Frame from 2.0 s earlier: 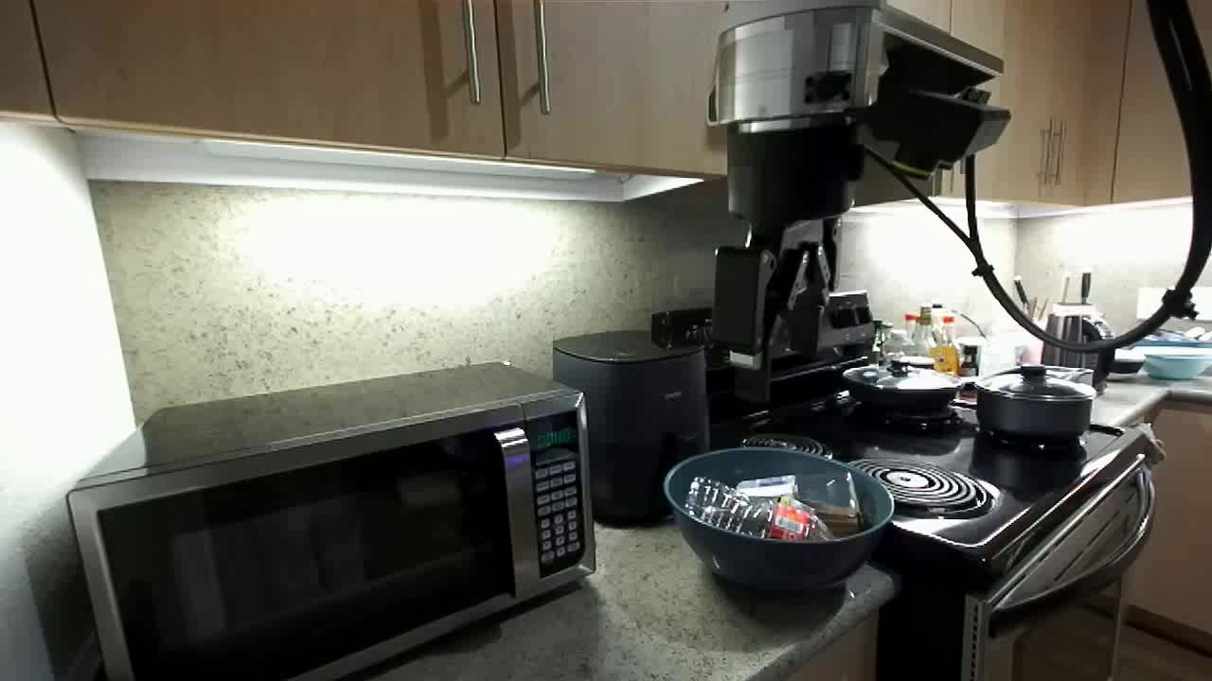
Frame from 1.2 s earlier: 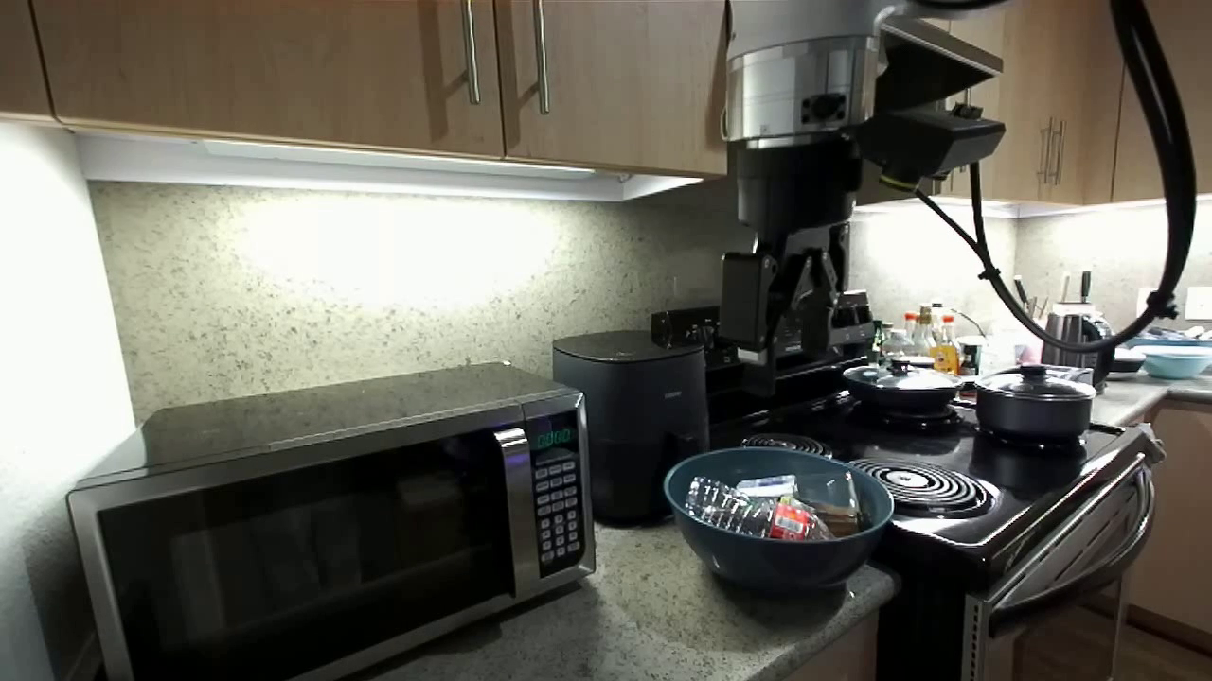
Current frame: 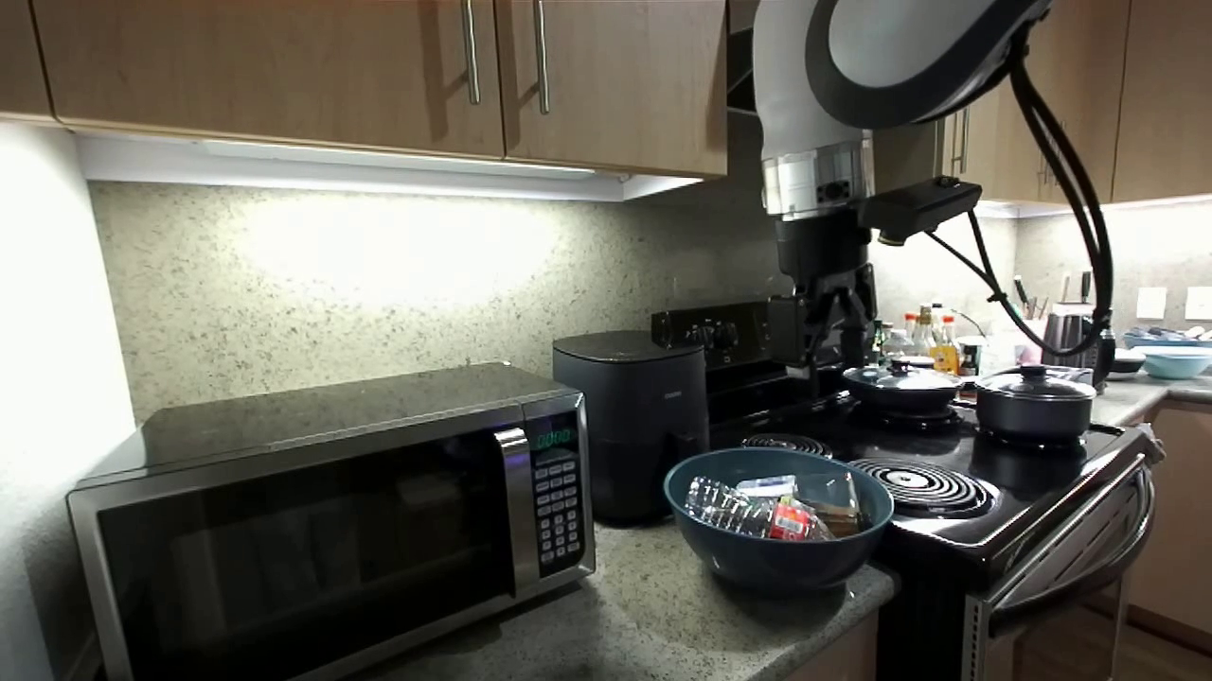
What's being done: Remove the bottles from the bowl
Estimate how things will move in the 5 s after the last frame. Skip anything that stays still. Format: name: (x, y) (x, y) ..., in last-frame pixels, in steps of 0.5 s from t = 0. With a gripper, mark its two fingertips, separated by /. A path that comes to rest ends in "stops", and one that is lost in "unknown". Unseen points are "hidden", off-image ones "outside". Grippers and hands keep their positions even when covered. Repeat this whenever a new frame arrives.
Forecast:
gripper: (853, 367)/(809, 399) (836, 383)/(806, 410) (828, 381)/(798, 410) (809, 394)/(787, 430) (807, 396)/(785, 433) (767, 432)/(751, 464) (750, 480)/(734, 505) (781, 485)/(765, 506) (789, 486)/(781, 509) (753, 483)/(751, 506) (744, 487)/(739, 502)

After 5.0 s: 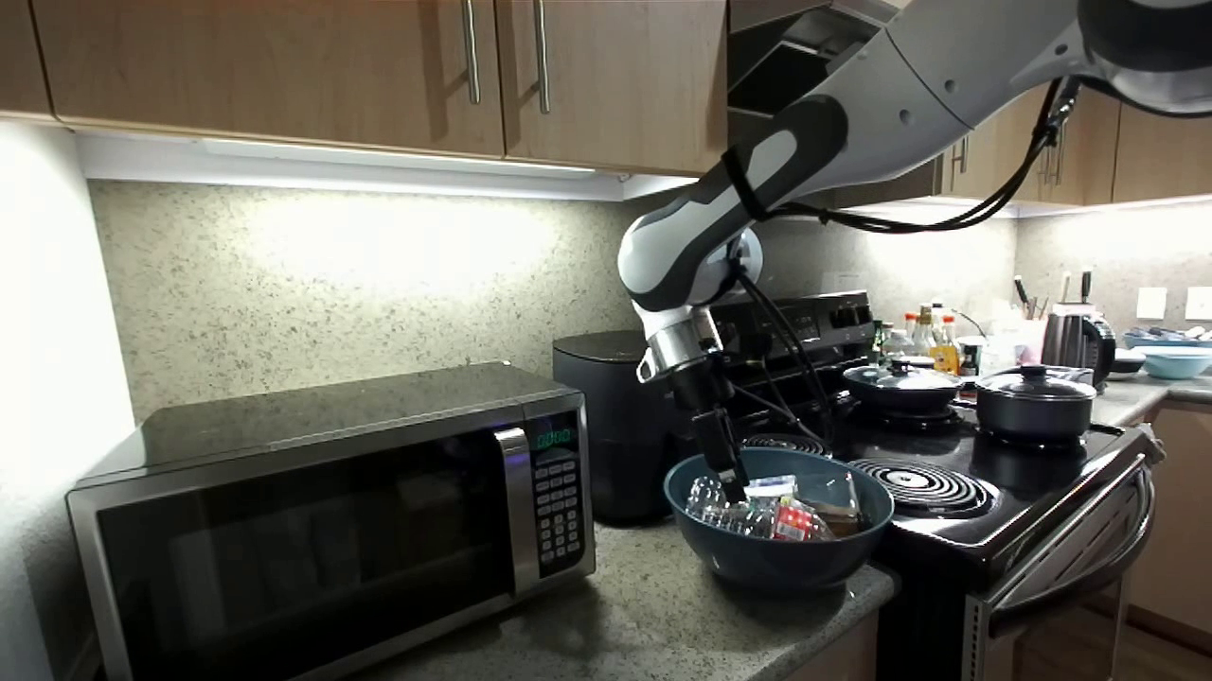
clear water bottle with red label: (761, 515) (761, 515) (761, 515) (762, 515) (760, 514) (738, 498) (690, 468) (634, 488) (613, 522) (612, 517) (600, 593)
gripper: (744, 487)/(739, 502) (750, 487)/(746, 502) (759, 474)/(759, 494) (755, 497)/(755, 519) (756, 519)/(758, 534) (732, 501)/(734, 510) (682, 459)/(684, 472) (616, 491)/(624, 504) (605, 525)/(617, 535) (606, 521)/(624, 531) (582, 492)/(617, 513)

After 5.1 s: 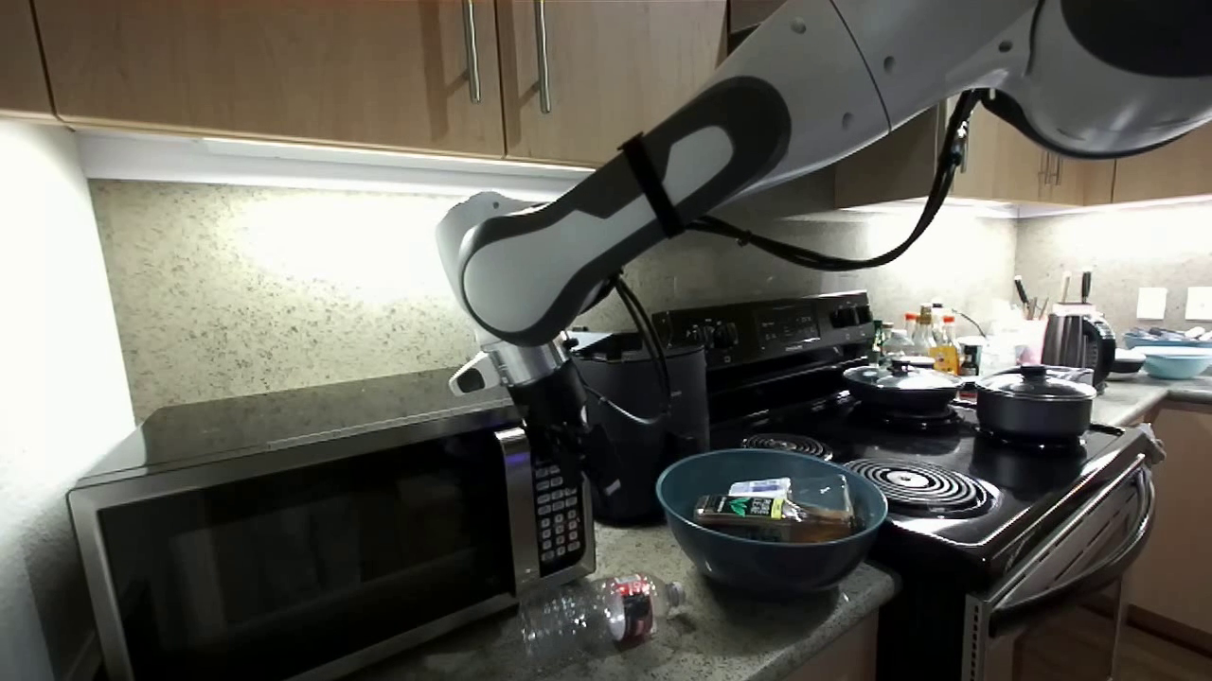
tea bottle with white cap and label: (784, 503) (784, 503) (784, 503) (784, 503) (784, 503) (784, 503) (784, 503) (784, 503) (784, 503) (783, 487) (782, 472)
gripper: (579, 484)/(615, 507) (597, 451)/(621, 480) (669, 395)/(675, 431) (757, 399)/(748, 442) (772, 407)/(762, 451) (830, 432)/(813, 473) (834, 433)/(816, 475) (842, 457)/(822, 491) (834, 476)/(818, 504) (826, 488)/(815, 507) (824, 478)/(813, 491)

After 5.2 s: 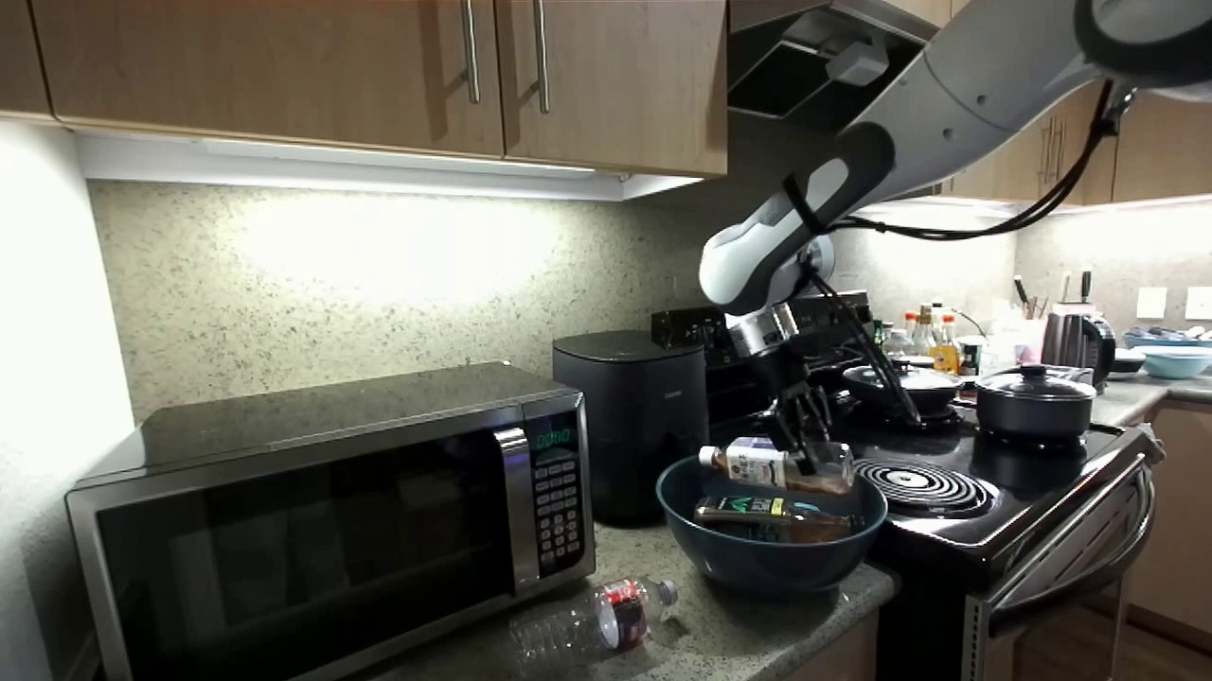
tea bottle with white cap and label: (782, 465) (820, 461) (858, 456) (898, 451) (934, 461) (927, 468) (918, 473) (919, 479) (923, 486) stops
gripper: (828, 462)/(812, 475) (880, 439)/(851, 451) (927, 450)/(891, 461) (950, 455)/(912, 465) (995, 461)/(957, 470) (973, 467)/(945, 477) (964, 466)/(938, 477) (967, 449)/(923, 467) (950, 427)/(900, 447) (892, 404)/(837, 426) (880, 413)/(825, 434)

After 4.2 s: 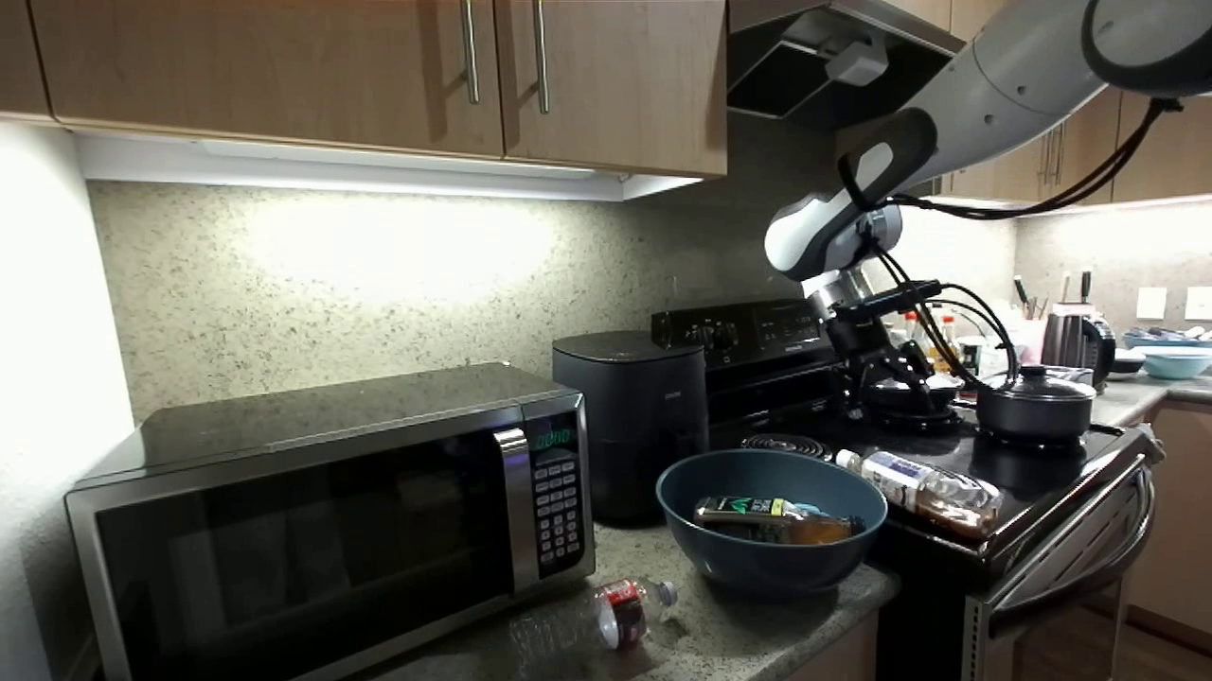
amber bottle with dark cap and label: (775, 520) (775, 520) (775, 520) (775, 520) (775, 520) (775, 520) (775, 520) (775, 520) (775, 520) (775, 520) (785, 489)
gripper: (928, 412)/(875, 432) (877, 412)/(822, 434) (871, 414)/(819, 437) (815, 435)/(778, 458) (813, 445)/(782, 467) (798, 467)/(790, 484) (797, 473)/(788, 490) (792, 497)/(784, 517) (787, 499)/(780, 519) (788, 509)/(783, 523) (785, 485)/(777, 497)

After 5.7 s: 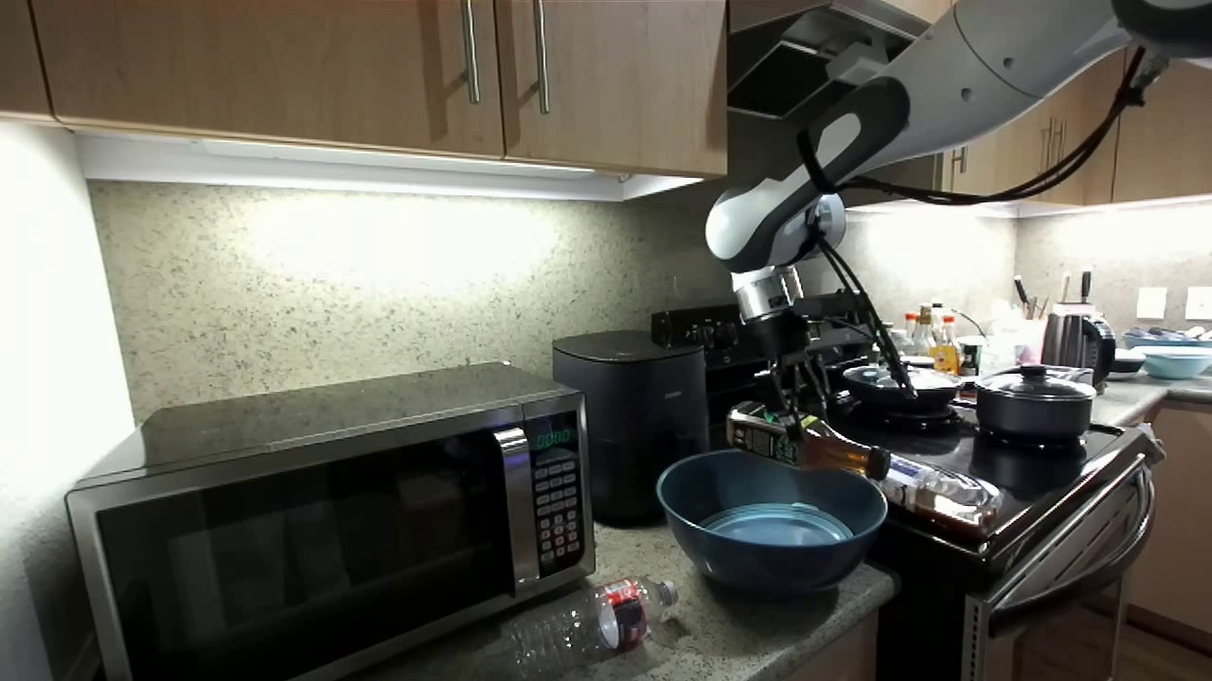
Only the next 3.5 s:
amber bottle with dark cap and label: (801, 441) (823, 438) (873, 432) (898, 433) (905, 445) (899, 444) (892, 443) (886, 443)
gripper: (823, 429)/(800, 441) (834, 433)/(811, 445) (904, 418)/(870, 430) (925, 423)/(885, 434) (929, 437)/(889, 449) (917, 437)/(880, 448) (912, 433)/(873, 445) (879, 409)/(831, 422)

